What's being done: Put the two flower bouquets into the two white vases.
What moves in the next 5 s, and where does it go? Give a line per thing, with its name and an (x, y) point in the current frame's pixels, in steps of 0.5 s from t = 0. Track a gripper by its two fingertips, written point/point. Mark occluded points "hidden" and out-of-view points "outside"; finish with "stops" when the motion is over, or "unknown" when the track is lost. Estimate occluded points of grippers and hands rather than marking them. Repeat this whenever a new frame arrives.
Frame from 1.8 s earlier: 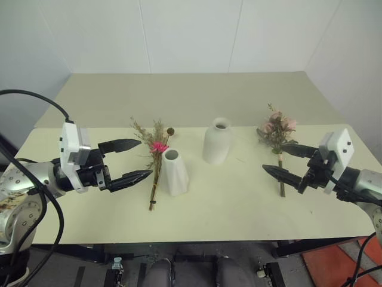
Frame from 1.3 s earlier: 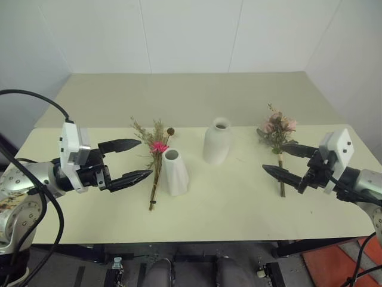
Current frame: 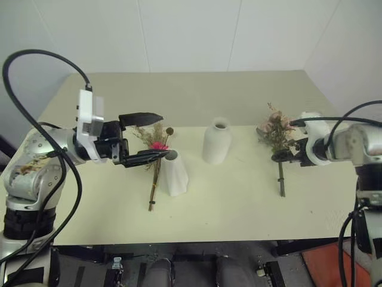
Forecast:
pale pink rose bouquet: (278, 141) (273, 139) (272, 140) (261, 103) (249, 66) (238, 38) (230, 50) (226, 63) (222, 74) (220, 78) (219, 78)
left gripper: (164, 118)/(171, 151) (163, 120)/(171, 154) (161, 120)/(168, 154) (159, 119)/(167, 151) (157, 118)/(166, 147) (155, 118)/(165, 145) (153, 118)/(163, 146) (151, 119)/(162, 146) (150, 122)/(161, 149) (142, 136)/(155, 158) (142, 152)/(156, 168)
right gripper: (289, 143)/(272, 158) (281, 145)/(264, 160) (278, 152)/(272, 157) (259, 119)/(255, 123) (241, 86)/(237, 88) (224, 61)/(221, 62) (218, 81)/(215, 82) (214, 97)/(210, 99) (225, 112)/(212, 118) (240, 130)/(226, 147) (242, 136)/(234, 162)

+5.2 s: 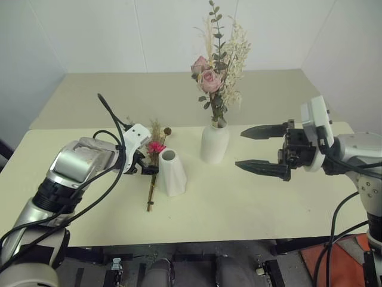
magenta daisy bouquet: (153, 156) (153, 151) (147, 126) (122, 56) (134, 37) (151, 49) (168, 61) (171, 62) (177, 72) (181, 83) (180, 94)
left gripper: (145, 157)/(159, 170) (148, 163)/(156, 172) (142, 147)/(146, 150) (134, 94)/(137, 96) (147, 70)/(150, 73) (162, 86)/(166, 89) (178, 102)/(181, 105) (181, 103)/(184, 106) (181, 116)/(184, 119) (184, 124)/(188, 127) (182, 135)/(186, 139)
right gripper: (240, 135)/(235, 163) (240, 139)/(236, 168) (241, 141)/(238, 170) (242, 141)/(238, 170) (243, 142)/(239, 171) (246, 140)/(240, 168) (248, 138)/(241, 166) (247, 137)/(239, 166) stops

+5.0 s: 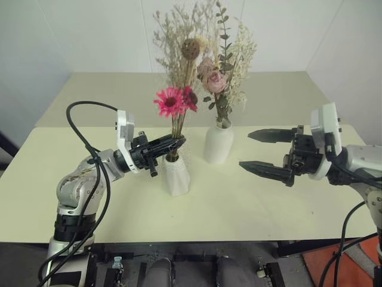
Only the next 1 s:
magenta daisy bouquet: (180, 94) (159, 105) (181, 118)
left gripper: (182, 135)/(186, 139) (160, 127)/(180, 146) (149, 151)/(159, 173)

